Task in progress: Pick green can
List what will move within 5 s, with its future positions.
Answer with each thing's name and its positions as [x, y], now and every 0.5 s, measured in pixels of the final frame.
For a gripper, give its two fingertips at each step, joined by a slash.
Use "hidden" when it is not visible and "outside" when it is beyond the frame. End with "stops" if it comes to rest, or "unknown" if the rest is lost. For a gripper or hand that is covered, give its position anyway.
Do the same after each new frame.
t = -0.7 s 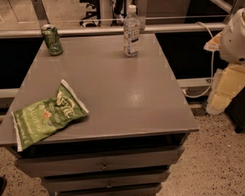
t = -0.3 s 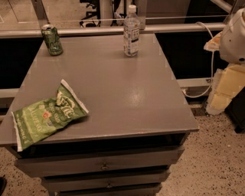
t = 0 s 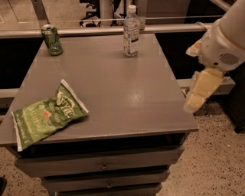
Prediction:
robot gripper with yellow fingers: [188, 110]/[188, 52] [150, 103]/[158, 55] [124, 96]/[137, 53] [106, 91]/[121, 49] [80, 83]/[97, 44] [55, 74]/[75, 39] [46, 65]/[64, 36] [41, 57]/[57, 33] [39, 51]/[53, 32] [40, 46]/[50, 33] [42, 44]/[49, 35]

